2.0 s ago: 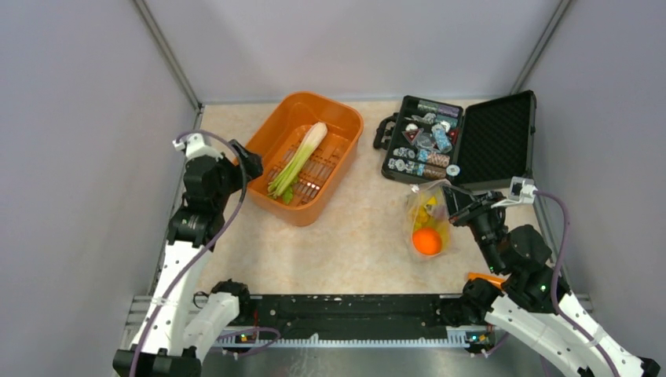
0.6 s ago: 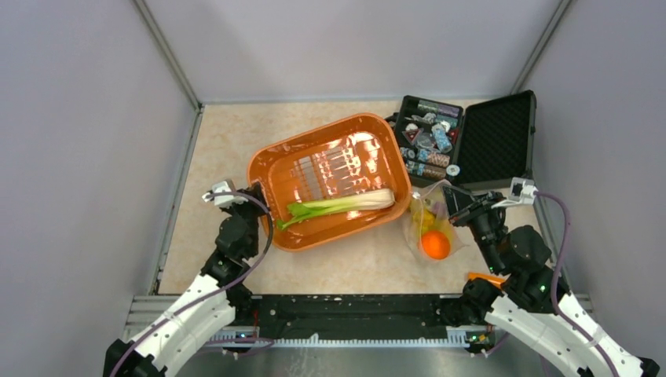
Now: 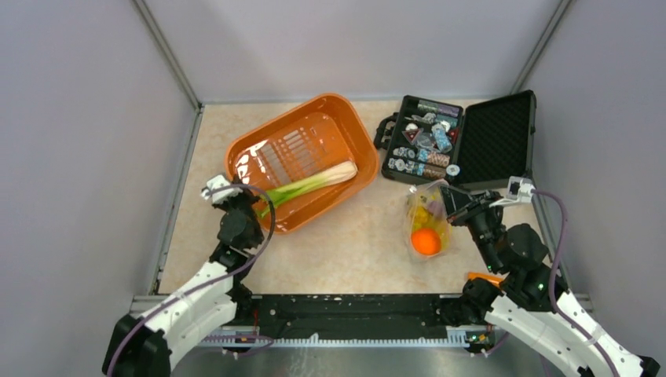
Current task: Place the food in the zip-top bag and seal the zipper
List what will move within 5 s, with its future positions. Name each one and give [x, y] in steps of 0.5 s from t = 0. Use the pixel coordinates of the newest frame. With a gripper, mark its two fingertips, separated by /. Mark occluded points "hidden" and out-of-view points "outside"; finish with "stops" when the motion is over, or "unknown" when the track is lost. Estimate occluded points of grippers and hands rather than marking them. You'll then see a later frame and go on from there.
orange plastic basket: [302, 162] [295, 136] stops
green and white celery stalk: [308, 185] [306, 163] [303, 159] stops
clear zip-top bag: [428, 220] [428, 219] [423, 219] [418, 217] [413, 216] [410, 223] [385, 222] [368, 220] stops
orange fruit: [426, 242] [423, 241] [415, 238] [407, 234] [398, 230] [393, 237] [364, 232] [345, 227] [337, 224] [339, 221] [342, 217]
yellow bananas: [430, 223] [429, 223] [426, 225] [423, 226] [420, 227] [418, 232] [391, 231] [377, 229] [375, 228] [377, 225] [381, 224]
purple eggplant: [435, 208] [431, 206] [427, 209] [424, 210] [422, 210] [415, 217] [394, 225] [379, 230] [374, 230] stops
robot's left gripper: [233, 175]/[235, 174] [228, 150]/[232, 147] [229, 164]/[254, 150] [308, 159]/[332, 163] [367, 207]/[387, 215] [387, 213]/[387, 213] [374, 201]/[374, 201] [357, 191]/[357, 191] [352, 187]/[352, 187] [358, 188]/[358, 188] [366, 189]/[366, 189]
robot's right gripper: [441, 184]/[441, 184] [436, 184]/[436, 184] [426, 181]/[426, 181] [416, 174]/[416, 174] [412, 172]/[412, 172] [409, 183]/[416, 183] [419, 187]/[434, 178] [401, 194]/[419, 178] [414, 163]/[429, 147] [408, 194]/[410, 172] [397, 195]/[395, 172]

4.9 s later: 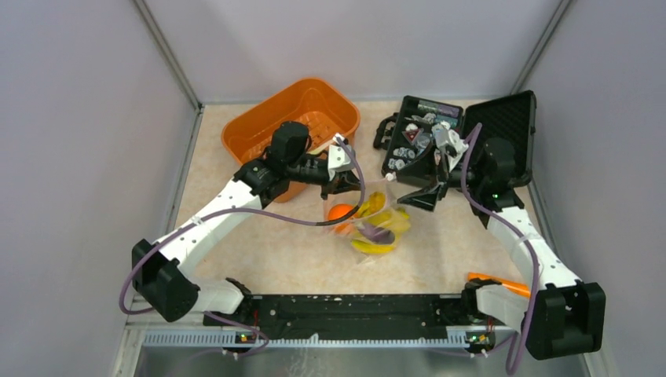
clear zip-top bag: [367, 219] [369, 217] [370, 217] [379, 220] [388, 222] [391, 223] [391, 225] stops
orange fruit: [341, 218] [345, 217] [347, 217] [353, 214] [363, 207] [370, 209] stops
yellow bananas: [380, 224] [383, 226] [385, 227] [391, 230] [398, 235] [400, 236] stops
robot's left gripper: [365, 187]/[365, 187] [371, 187]/[371, 187] [374, 186]/[374, 186] [377, 176]/[376, 193] [368, 159]/[370, 195] [375, 164]/[382, 199] [383, 157]/[390, 193] [402, 180]/[402, 199] [406, 185]/[405, 199] [405, 192]/[405, 201] [405, 196]/[405, 196]
robot's right gripper: [398, 198]/[396, 175] [396, 190]/[393, 171] [395, 182]/[394, 182] [399, 185]/[399, 185] [404, 185]/[404, 185] [404, 187]/[404, 187] [403, 190]/[403, 190] [403, 195]/[403, 195] stops

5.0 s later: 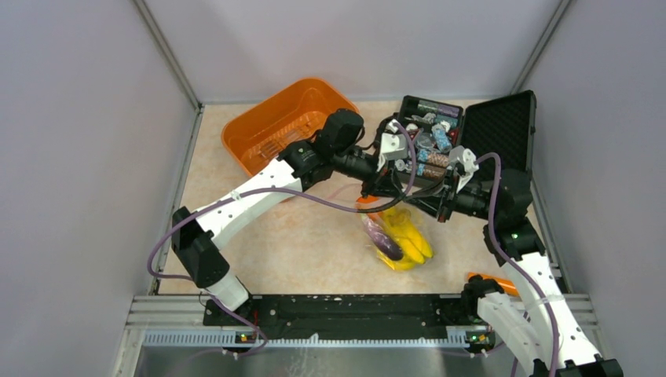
clear zip-top bag: [391, 229] [391, 230] [391, 232] [389, 234] [387, 237] [385, 238] [384, 240] [383, 241] stops
orange fruit: [369, 207] [368, 208] [367, 211] [364, 214] [362, 218] [359, 223] [356, 228] [355, 230] [354, 233] stops
purple eggplant: [384, 242] [383, 242] [383, 243] [382, 245] [381, 249] [381, 252] [382, 256] stops
robot's left gripper: [405, 196]/[405, 196] [400, 198]/[400, 198] [402, 200]/[402, 200] [401, 201]/[401, 201] [389, 207]/[389, 207] [393, 202]/[393, 202] [396, 205]/[396, 205] [394, 203]/[394, 203] [383, 210]/[383, 210] stops
robot's right gripper: [404, 198]/[404, 198] [404, 201]/[404, 201] [393, 214]/[396, 198] [390, 205]/[390, 205] [392, 203]/[392, 203] [387, 215]/[393, 194] [387, 210]/[387, 205] [389, 202]/[389, 202] [384, 212]/[386, 206] [385, 211]/[387, 198] [384, 205]/[384, 205]

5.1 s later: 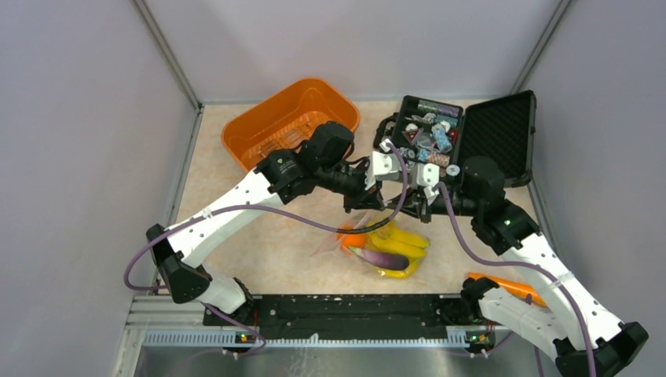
yellow bananas: [396, 249] [397, 248] [399, 248] [397, 249] [396, 250] [397, 249] [393, 250] [377, 249] [378, 248] stops
purple eggplant: [382, 259] [381, 259] [381, 258] [382, 260] [383, 262] [382, 260] [383, 262] [368, 258] [369, 257] [373, 257] [375, 258]
robot's left gripper: [385, 208]/[385, 208] [377, 208]/[377, 208] [377, 212]/[377, 212] [380, 213]/[380, 213] [381, 214]/[381, 214] [378, 210]/[378, 210] [350, 226]/[350, 226] [364, 214]/[364, 214] [373, 210]/[373, 210] [373, 210]/[373, 210] [365, 213]/[365, 213]
robot's right gripper: [384, 204]/[384, 204] [384, 203]/[384, 203] [385, 204]/[385, 204] [382, 214]/[384, 196] [381, 212]/[381, 200] [382, 205]/[382, 205] [386, 206]/[386, 206] [385, 215]/[388, 182] [382, 210]/[383, 191] [380, 206]/[380, 199] [383, 206]/[383, 206]

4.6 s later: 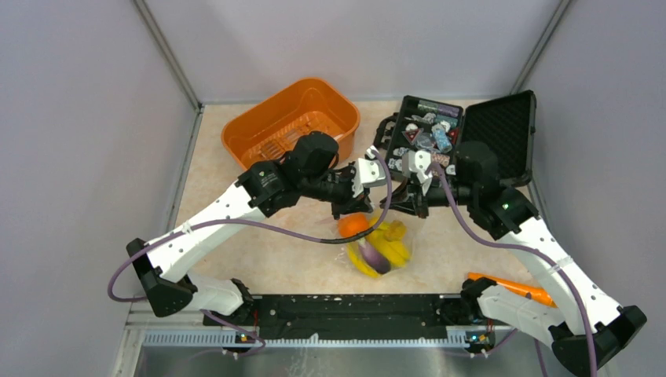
clear zip-top bag: [374, 240] [375, 241] [379, 242] [384, 242] [385, 241] [384, 240] [381, 238] [377, 231] [372, 217] stops
orange fruit: [353, 227] [354, 229] [358, 228] [364, 225] [363, 224] [363, 221] [361, 220] [358, 215] [355, 204] stops
yellow bananas: [382, 248] [383, 248] [385, 248] [387, 247] [386, 246] [385, 245] [384, 245] [383, 241] [383, 230] stops
purple eggplant: [374, 257] [376, 259] [378, 258] [380, 256] [379, 255] [379, 254] [377, 253] [374, 246] [369, 229] stops
robot's left gripper: [373, 209]/[373, 209] [356, 216]/[356, 216] [347, 215]/[347, 215] [361, 210]/[361, 210] [360, 209]/[360, 209] [350, 208]/[350, 208] [333, 199]/[339, 215] [314, 186]/[335, 213] [290, 185]/[319, 200] [267, 189]/[299, 190] [234, 194]/[263, 181]
robot's right gripper: [380, 204]/[380, 204] [385, 205]/[385, 205] [377, 214]/[378, 194] [366, 215]/[366, 197] [365, 207]/[365, 207] [367, 204]/[367, 204] [365, 203]/[365, 203] [369, 191]/[372, 185] [387, 163]/[413, 149] [421, 181]/[450, 182] [429, 182]/[455, 187]

